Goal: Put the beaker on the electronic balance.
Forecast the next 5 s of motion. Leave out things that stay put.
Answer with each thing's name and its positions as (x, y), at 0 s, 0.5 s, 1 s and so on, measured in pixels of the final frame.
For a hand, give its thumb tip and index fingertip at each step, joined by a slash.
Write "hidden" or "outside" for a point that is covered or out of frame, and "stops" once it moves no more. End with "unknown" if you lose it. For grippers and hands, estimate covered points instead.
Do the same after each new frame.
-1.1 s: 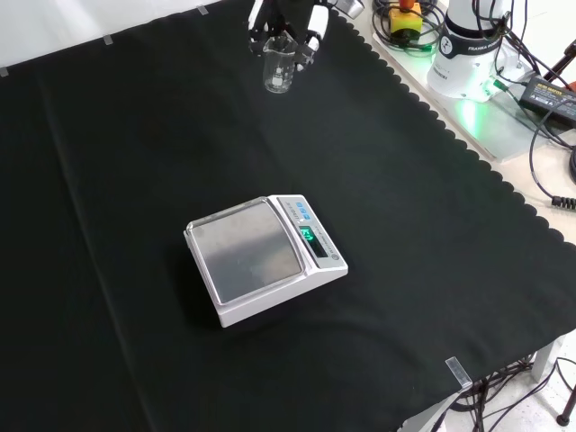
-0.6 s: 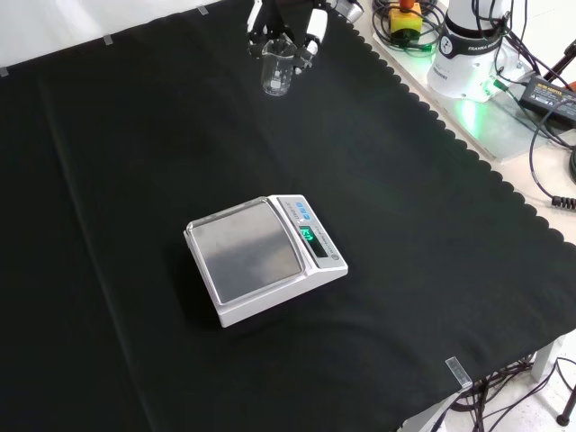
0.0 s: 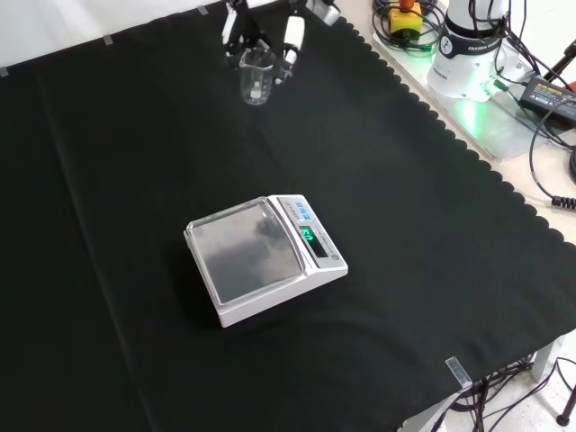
clear glass beaker: (256, 77) (219, 98) (196, 133) (199, 162) (205, 181) (207, 192) (213, 207) (222, 227) (226, 230) (226, 228) (224, 223)
black and white robot hand: (278, 78)/(236, 63) (241, 100)/(195, 85) (220, 134)/(171, 124) (221, 161)/(171, 155) (227, 180)/(177, 175) (229, 192)/(180, 188) (234, 208)/(186, 205) (242, 227)/(195, 226) (246, 230)/(200, 229) stops

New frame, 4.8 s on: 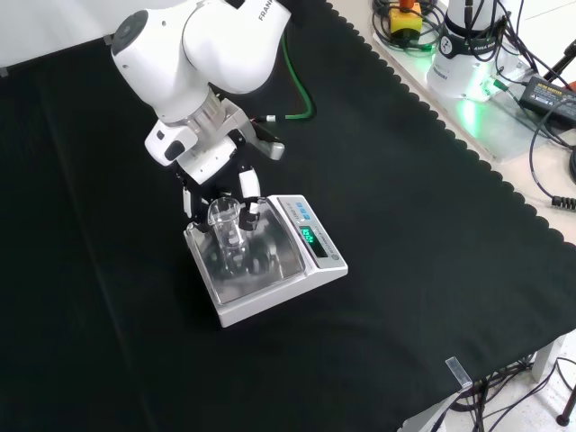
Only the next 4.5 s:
clear glass beaker: (227, 223) (220, 222) (223, 219) (223, 218) (214, 222) stops
black and white robot hand: (248, 226)/(203, 228) (241, 226)/(197, 225) (243, 223)/(199, 223) (244, 223)/(201, 225) (236, 220)/(185, 222) (237, 202)/(153, 208) (227, 165)/(145, 170) (223, 100)/(145, 109) (228, 39)/(151, 51) (230, 5)/(158, 18)

